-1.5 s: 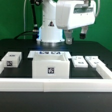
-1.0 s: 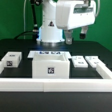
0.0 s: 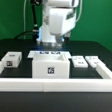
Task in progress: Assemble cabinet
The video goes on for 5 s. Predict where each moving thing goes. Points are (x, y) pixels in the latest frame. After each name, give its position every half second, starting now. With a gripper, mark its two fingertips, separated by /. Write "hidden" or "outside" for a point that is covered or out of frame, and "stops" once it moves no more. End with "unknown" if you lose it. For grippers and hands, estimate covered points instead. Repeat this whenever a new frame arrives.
white cabinet body: (51, 66) (51, 66) (51, 66) (51, 66) (51, 66) (51, 66) (50, 66) (48, 64) (50, 65) (55, 67) (66, 70)
gripper: (61, 47)/(66, 42) (57, 48)/(59, 43) (57, 50)/(57, 45) (56, 52)/(55, 47) (56, 56)/(55, 50) (57, 60)/(56, 53) (56, 60)/(56, 55) (56, 58)/(56, 57) (56, 57)/(56, 57) (61, 59)/(61, 59) (65, 62)/(65, 61)

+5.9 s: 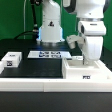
white cabinet body: (84, 73) (87, 73) stops
white cabinet door with handle: (95, 62) (95, 62) (95, 62) (95, 62) (95, 62) (95, 62) (95, 62) (95, 62) (95, 61) (95, 61) (94, 59)
gripper: (86, 65)/(86, 64) (90, 65)/(89, 64) (91, 67)/(88, 62) (92, 68)/(87, 61) (93, 54)/(88, 49) (93, 52)/(89, 47) (96, 53)/(92, 49) (97, 60)/(93, 54) (96, 61)/(92, 56) (94, 59)/(93, 59) (94, 59)/(93, 59)

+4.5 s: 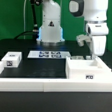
white cabinet door with handle: (95, 61) (94, 59) (92, 56) (89, 54) (87, 53) (88, 54) (88, 54) (88, 55) (89, 56) (89, 57) (90, 58)
gripper: (94, 59)/(93, 59) (94, 59)/(93, 59) (91, 53)/(90, 53) (86, 51)/(86, 51) (85, 51)/(85, 51) (87, 51)/(87, 51) (87, 51)/(87, 51) (87, 52)/(87, 52) (87, 53)/(87, 52) (88, 54)/(88, 54) (89, 56)/(88, 55)

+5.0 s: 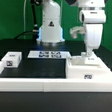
white cabinet door with handle: (90, 58) (92, 62) (93, 63) stops
gripper: (89, 56)/(88, 55) (91, 60)/(91, 59) (92, 61)/(91, 61) (92, 63)/(91, 60) (93, 65)/(90, 58) (90, 54)/(86, 48) (82, 47)/(80, 42) (81, 49)/(80, 45) (80, 57)/(79, 52) (80, 61)/(79, 56) (79, 60)/(79, 58)

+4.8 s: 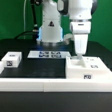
white cabinet body: (86, 72) (86, 72) (86, 72) (86, 72) (86, 72) (86, 72) (86, 72) (87, 72) (87, 72) (87, 72) (89, 73)
white cabinet door with handle: (80, 62) (80, 61) (78, 59) (75, 54) (73, 53) (73, 53) (74, 53) (75, 54) (75, 54) (75, 55) (75, 56)
gripper: (80, 60)/(79, 57) (79, 59)/(79, 59) (79, 58)/(79, 57) (75, 51)/(75, 50) (73, 50)/(73, 50) (74, 51)/(74, 50) (74, 51)/(74, 50) (75, 51)/(75, 51) (76, 52)/(76, 51) (74, 52)/(74, 52) (74, 52)/(74, 52)

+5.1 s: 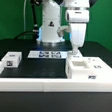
white cabinet door with handle: (75, 56) (77, 58) (78, 59) (78, 59) (78, 59) (79, 61) (80, 62) (80, 63) (80, 63) stops
gripper: (74, 53)/(74, 52) (76, 56)/(76, 56) (77, 57)/(76, 57) (77, 57)/(76, 57) (76, 57)/(76, 57) (77, 58)/(77, 58) (79, 60)/(78, 59) (79, 61)/(78, 59) (81, 63)/(76, 57) (77, 55)/(76, 52) (74, 51)/(78, 49)

